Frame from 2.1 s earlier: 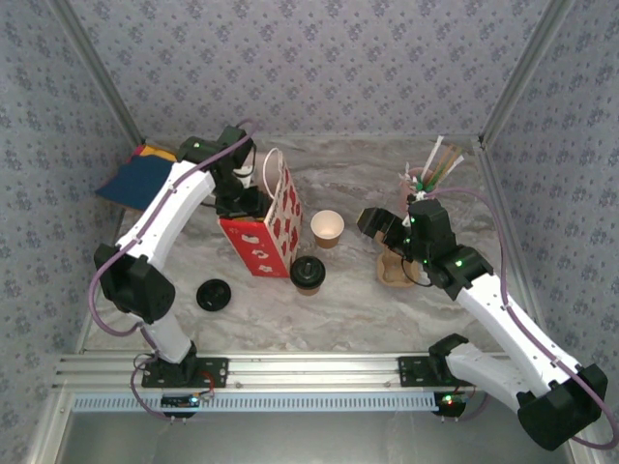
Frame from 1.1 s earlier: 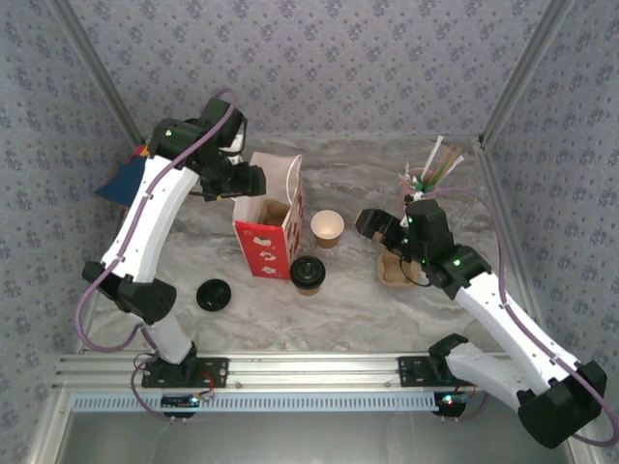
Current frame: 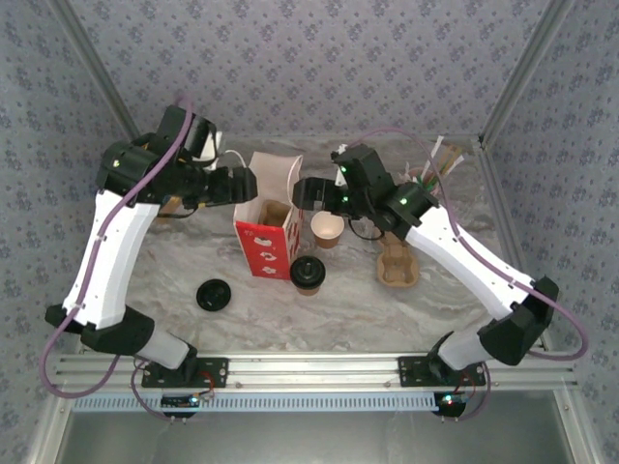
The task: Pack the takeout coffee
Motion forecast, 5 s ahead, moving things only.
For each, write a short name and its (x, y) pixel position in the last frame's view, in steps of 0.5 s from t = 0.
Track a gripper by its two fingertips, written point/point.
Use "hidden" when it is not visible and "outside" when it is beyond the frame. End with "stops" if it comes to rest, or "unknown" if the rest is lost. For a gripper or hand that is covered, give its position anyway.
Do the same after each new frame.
red paper bag: (269, 217) (269, 217) (269, 217) (267, 213) (265, 210) (262, 212) (258, 215) stops
robot's left gripper: (215, 197)/(250, 191) (193, 202)/(229, 197) (212, 209)/(240, 205) (233, 200)/(248, 199) (238, 193)/(239, 193) (229, 177)/(230, 177) (215, 190)/(239, 189) (211, 197)/(242, 196) (212, 196)/(244, 194) (212, 194)/(244, 192) (207, 192)/(241, 189)
robot's right gripper: (299, 194)/(333, 200) (296, 192)/(331, 195) (274, 201)/(303, 202) (279, 205)/(296, 206) (286, 198)/(286, 198) (280, 185)/(280, 185) (270, 192)/(288, 193) (269, 199)/(291, 201) (266, 197)/(290, 199) stops

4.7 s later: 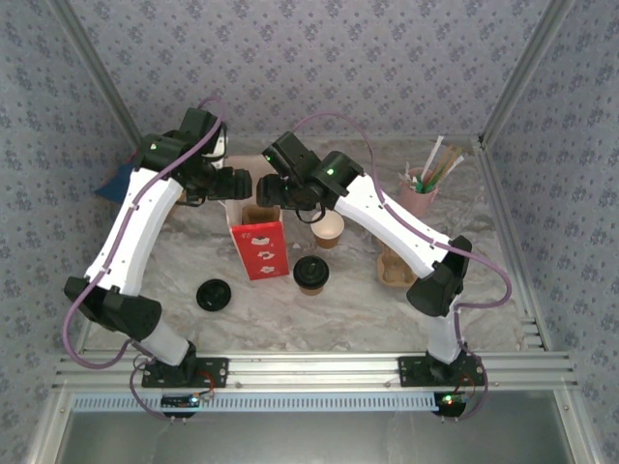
robot's left gripper: (211, 194)/(243, 192) (205, 189)/(240, 186) (217, 189)/(255, 190) (228, 193)/(266, 195) (211, 221)/(253, 218) (202, 245)/(241, 239) (187, 250)/(224, 237) stops
robot's right gripper: (265, 197)/(290, 199) (261, 201)/(297, 201) (276, 203)/(316, 202) (296, 210)/(336, 210) (312, 222)/(352, 224) (303, 250)/(340, 250) (300, 260)/(331, 262) (297, 268)/(327, 269) stops

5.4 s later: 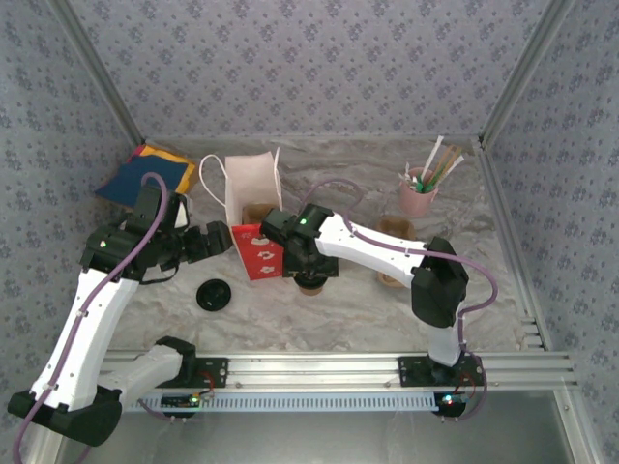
coffee cup with black lid: (310, 275) (310, 275) (310, 275) (310, 275) (310, 275) (310, 275) (310, 275) (310, 275) (321, 275) (341, 279) (362, 286)
robot's left gripper: (188, 253)/(225, 240) (187, 253)/(224, 240) (187, 253)/(224, 240) (187, 253)/(224, 240) (188, 254)/(225, 241) (189, 254)/(226, 241) (189, 254)/(226, 241) (189, 254)/(226, 241) (188, 249)/(224, 236) (193, 227)/(225, 213) (229, 223)/(248, 216)
robot's right gripper: (297, 273)/(326, 272) (297, 273)/(325, 273) (298, 273)/(325, 273) (298, 274)/(327, 274) (299, 273)/(326, 273) (299, 273)/(326, 273) (299, 274)/(325, 273) (301, 273)/(325, 273) (310, 274)/(334, 273) (332, 279)/(357, 278) (357, 286)/(381, 284)

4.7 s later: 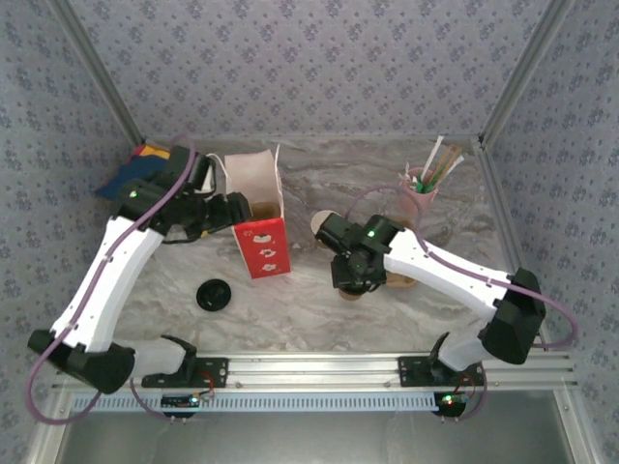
red paper bag: (256, 214) (262, 215) (291, 234) (290, 239) stops
coffee cup with black lid: (353, 280) (368, 290) (368, 294) (369, 295) (369, 296) (369, 296) (369, 295) (369, 294) (370, 289) (371, 278) (370, 265)
brown pulp cup carrier: (263, 230) (268, 231) (295, 250) (293, 254) stops
robot's left gripper: (213, 227)/(243, 215) (240, 224)/(247, 222) (260, 244)/(262, 243) (254, 251)/(264, 248) (248, 251)/(265, 246) (247, 252)/(265, 246) (247, 252)/(265, 246) (247, 252)/(265, 246) (247, 252)/(265, 246) (236, 235)/(267, 225) (196, 233)/(226, 218)
robot's right gripper: (343, 281)/(368, 278) (360, 290)/(384, 287) (361, 294)/(385, 291) (360, 297)/(387, 292) (356, 294)/(387, 288) (358, 295)/(388, 288) (357, 292)/(386, 286) (358, 291)/(383, 286) (358, 291)/(383, 286) (357, 280)/(383, 276) (365, 261)/(393, 258)

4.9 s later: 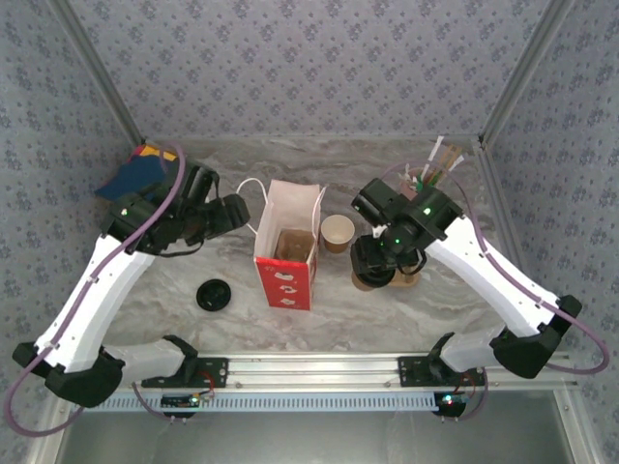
red paper bag: (288, 243) (288, 243) (294, 242) (303, 242) (307, 242) (311, 242) (312, 242) (313, 243) stops
coffee cup with black lid: (372, 270) (360, 248) (356, 238) (356, 235) (347, 234) (338, 233) (332, 232) (318, 238) (318, 246) (321, 253) (323, 257)
brown pulp cup carrier: (292, 257) (292, 257) (297, 257) (304, 256) (309, 256) (314, 255) (315, 255) (315, 255) hidden hidden hidden
robot's left gripper: (210, 227)/(241, 214) (192, 276)/(219, 263) (230, 278)/(254, 268) (251, 282)/(276, 275) (264, 280)/(289, 275) (265, 280)/(290, 275) (265, 280)/(290, 275) (268, 279)/(293, 274) (268, 279)/(293, 273) (258, 275)/(282, 268) (235, 267)/(259, 257)
robot's right gripper: (362, 266)/(390, 262) (357, 242)/(386, 239) (343, 231)/(373, 228) (351, 230)/(380, 228) (351, 234)/(380, 231) (333, 227)/(361, 224) (328, 225)/(356, 222) (305, 232)/(333, 226) (304, 241)/(330, 233) (311, 251)/(336, 243) (316, 258)/(341, 249)

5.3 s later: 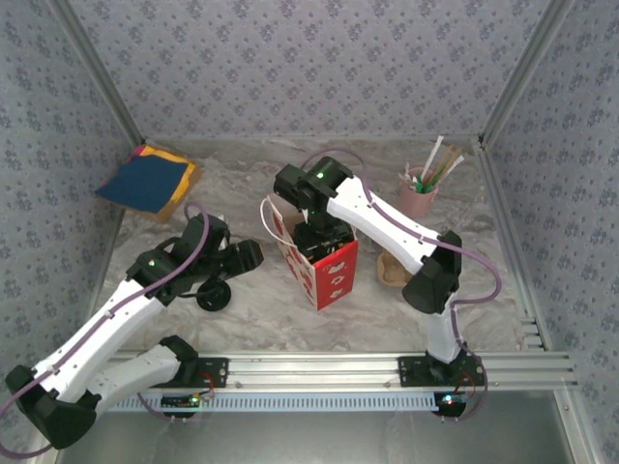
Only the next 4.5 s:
robot's right gripper: (312, 256)/(337, 247) (310, 256)/(334, 247) (318, 267)/(343, 258) stops

